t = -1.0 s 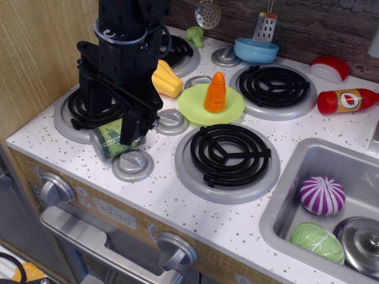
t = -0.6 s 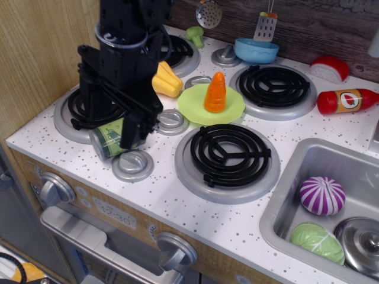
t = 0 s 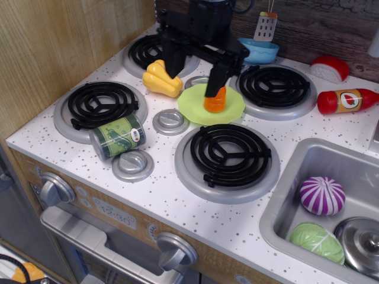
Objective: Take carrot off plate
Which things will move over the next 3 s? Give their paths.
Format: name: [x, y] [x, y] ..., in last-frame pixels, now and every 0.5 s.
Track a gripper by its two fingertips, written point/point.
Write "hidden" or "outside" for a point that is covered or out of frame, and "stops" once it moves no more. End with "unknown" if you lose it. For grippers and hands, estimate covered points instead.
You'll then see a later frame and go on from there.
orange toy carrot: [216, 95] [216, 95] [216, 95] [217, 95] [224, 96] [237, 99] [255, 102]
black robot gripper: [173, 78]/[211, 98] [193, 70]/[227, 87] [203, 75]/[234, 91] [206, 82]/[232, 97] [215, 93]/[231, 104] [227, 95]/[246, 107] [245, 99]/[265, 110]

